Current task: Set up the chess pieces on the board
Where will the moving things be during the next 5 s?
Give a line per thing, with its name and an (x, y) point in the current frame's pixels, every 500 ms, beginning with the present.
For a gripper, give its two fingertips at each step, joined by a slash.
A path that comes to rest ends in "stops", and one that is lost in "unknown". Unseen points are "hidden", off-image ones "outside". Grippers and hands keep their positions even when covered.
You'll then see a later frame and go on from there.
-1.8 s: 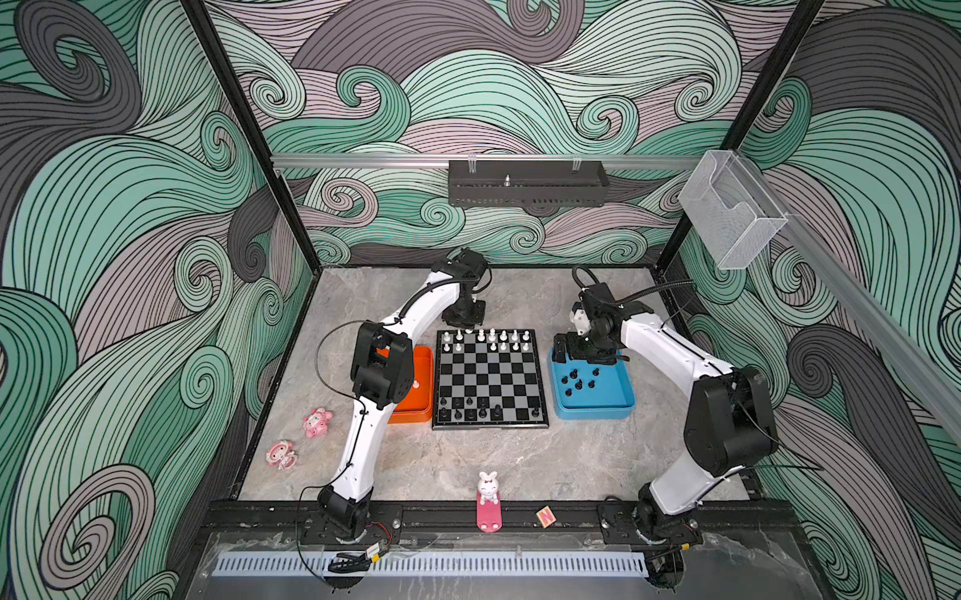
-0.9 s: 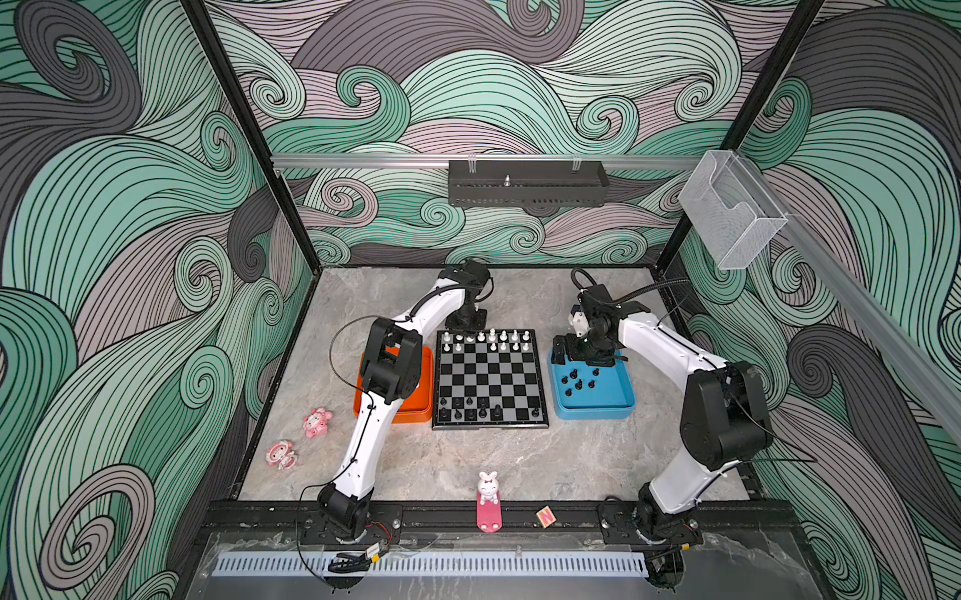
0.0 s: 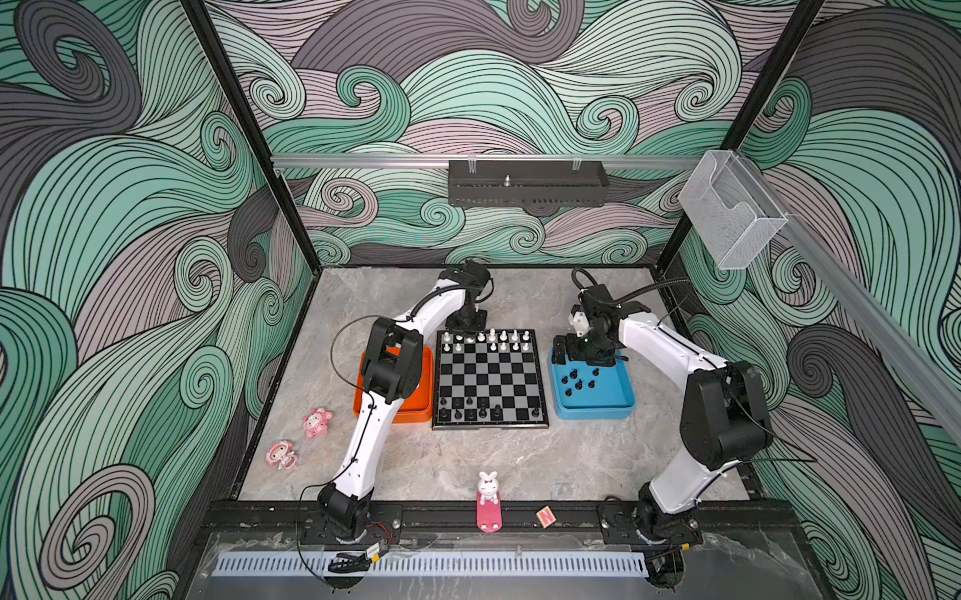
robot's left gripper: (469, 337)/(474, 337) (469, 336)/(473, 337) (468, 335)/(472, 336) (469, 336)/(474, 336) (468, 335)/(475, 336) (465, 334)/(475, 336) (464, 325)/(477, 327) (452, 308)/(475, 311) (398, 310)/(430, 309) (378, 318)/(410, 312) (378, 318)/(411, 311)
robot's right gripper: (554, 361)/(588, 363) (553, 362)/(587, 364) (553, 362)/(587, 364) (553, 362)/(587, 364) (553, 362)/(587, 364) (553, 362)/(587, 364) (553, 362)/(587, 364) (554, 360)/(588, 363) (575, 350)/(609, 357) (572, 359)/(600, 364) (569, 371)/(585, 373)

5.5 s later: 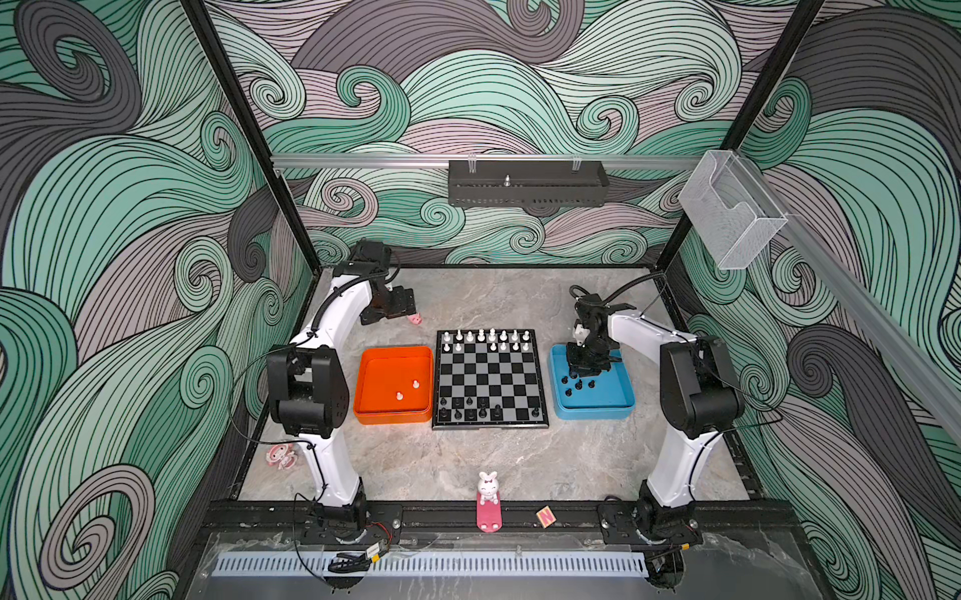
black chess piece: (574, 374) (574, 374) (575, 372) (558, 370) (523, 392) (517, 401) (511, 410) stops
robot's right gripper: (570, 374)/(579, 375) (573, 374)/(578, 375) (574, 373)/(577, 374) (560, 362)/(564, 361) (517, 397)/(521, 395) (508, 411)/(512, 409) stops

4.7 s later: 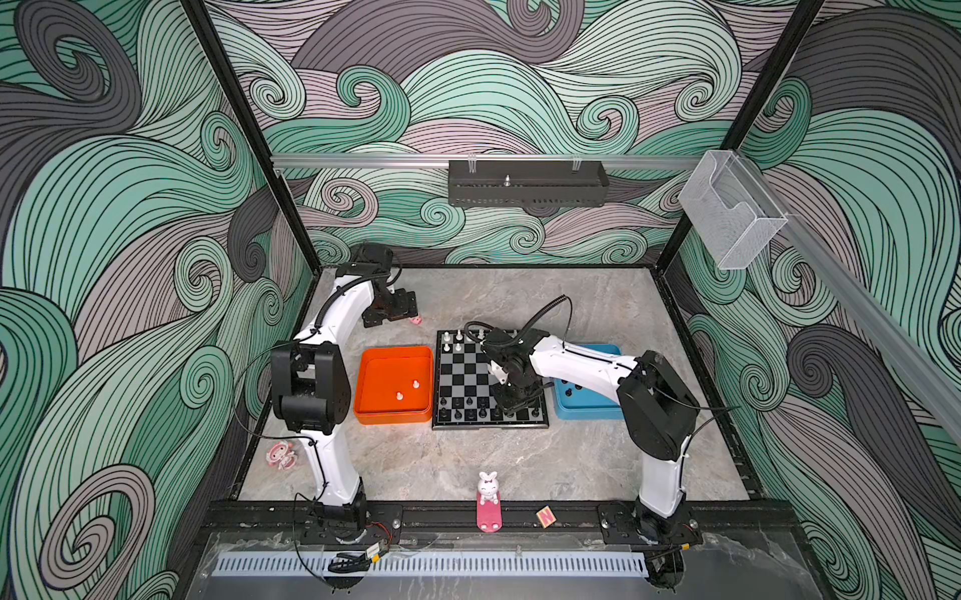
robot's left gripper: (383, 322)/(415, 314) (383, 322)/(415, 314) (383, 322)/(415, 314) (378, 330)/(412, 321) (367, 368)/(404, 360) (376, 389)/(407, 385) (385, 394)/(403, 392) (392, 395)/(403, 394) (395, 395)/(401, 394) (396, 397)/(400, 396) (395, 382)/(398, 382)
robot's right gripper: (505, 413)/(514, 409) (504, 409)/(515, 404) (513, 372)/(531, 367) (537, 352)/(572, 349) (548, 351)/(583, 352) stops

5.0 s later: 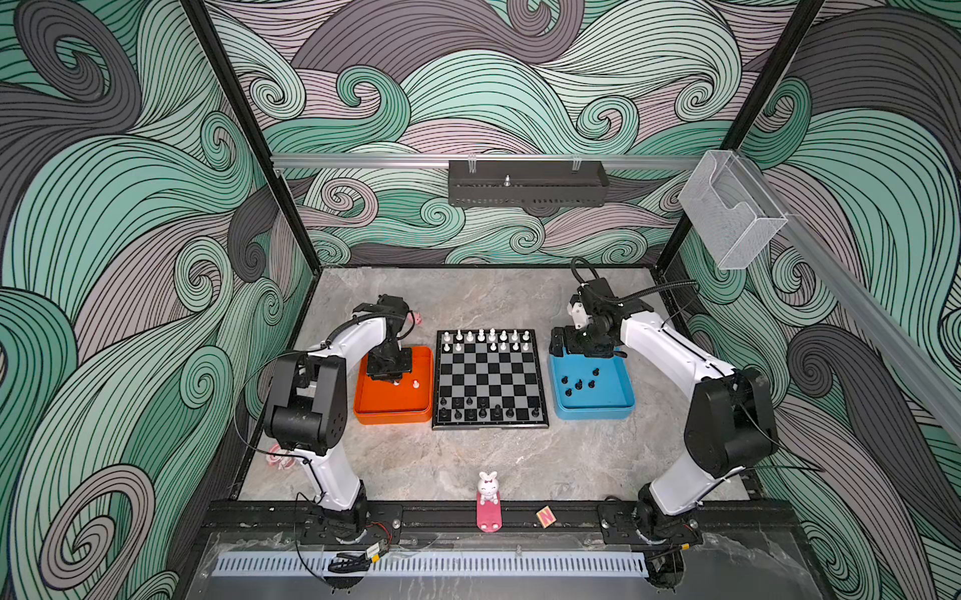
white pawn: (395, 382) (420, 345) (459, 340) (467, 343) stops
robot's left gripper: (395, 382)/(398, 382) (422, 344)/(426, 344) (462, 336)/(465, 336) (467, 342)/(470, 342) stops

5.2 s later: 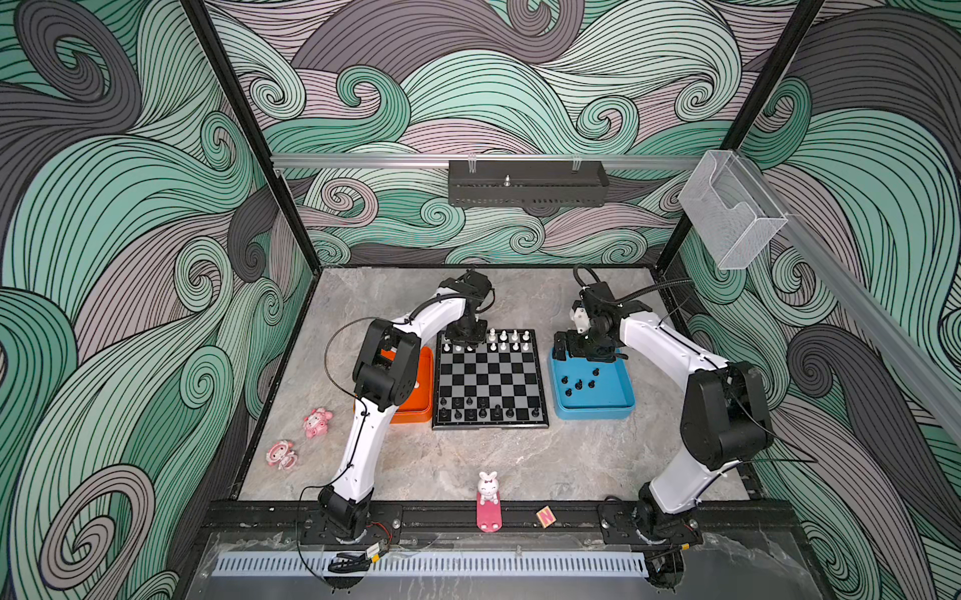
robot's left gripper: (467, 346)/(475, 347) (470, 343)/(481, 345) (467, 345)/(477, 347) (465, 344)/(475, 346) (464, 345)/(473, 346) (464, 345)/(474, 347) (466, 344)/(477, 346) (464, 333)/(478, 335) (429, 305)/(459, 308) (360, 318)/(391, 313) (352, 321)/(383, 313)
robot's right gripper: (554, 356)/(588, 358) (554, 356)/(588, 358) (554, 356)/(589, 357) (554, 356)/(589, 357) (554, 356)/(589, 357) (554, 356)/(589, 357) (554, 356)/(589, 357) (556, 355)/(590, 357) (580, 365)/(606, 369) (576, 377)/(593, 380) (576, 385)/(588, 386)

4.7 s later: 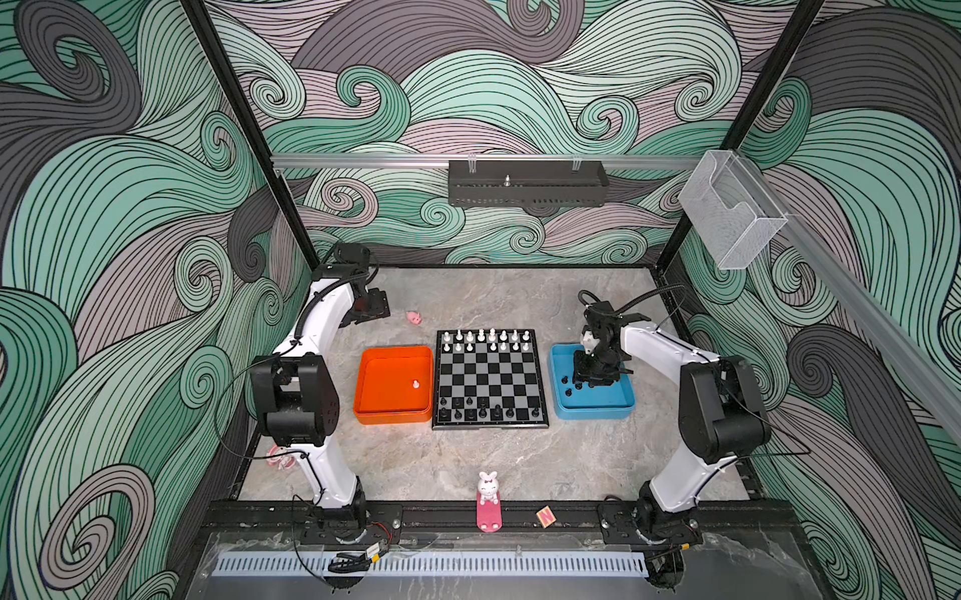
black chess piece: (578, 384) (578, 384) (577, 381) (566, 381) (532, 387) (523, 404) (521, 411) stops
robot's right gripper: (574, 382)/(589, 384) (577, 384)/(586, 385) (579, 383)/(582, 384) (578, 375)/(580, 375) (531, 379)/(533, 379) (521, 403)/(523, 402) (522, 410)/(524, 409) stops

